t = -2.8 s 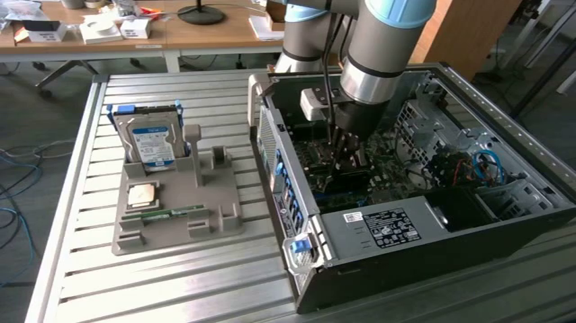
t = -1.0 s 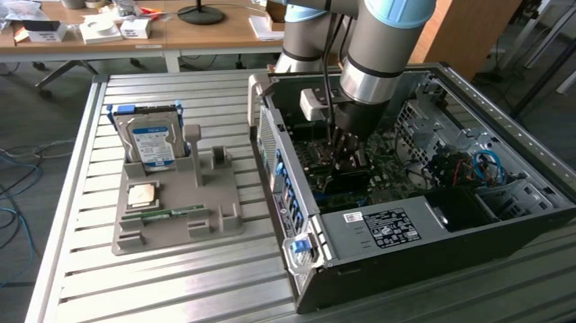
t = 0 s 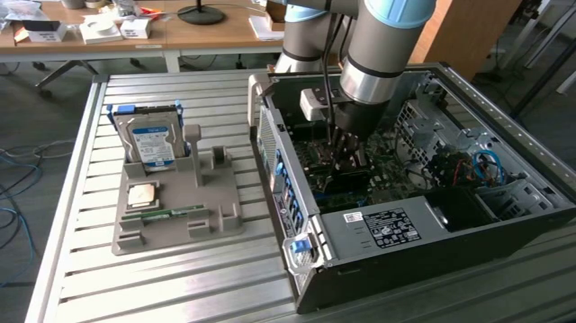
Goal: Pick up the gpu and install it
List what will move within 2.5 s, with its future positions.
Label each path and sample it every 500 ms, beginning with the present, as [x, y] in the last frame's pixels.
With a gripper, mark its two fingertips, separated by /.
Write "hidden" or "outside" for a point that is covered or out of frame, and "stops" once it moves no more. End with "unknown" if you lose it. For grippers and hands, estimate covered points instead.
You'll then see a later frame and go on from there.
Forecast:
gripper: [335, 173]/[335, 173] [335, 172]/[335, 172] [336, 169]/[336, 169] [337, 164]/[338, 164] [339, 159]/[339, 159] [341, 154]/[341, 154]

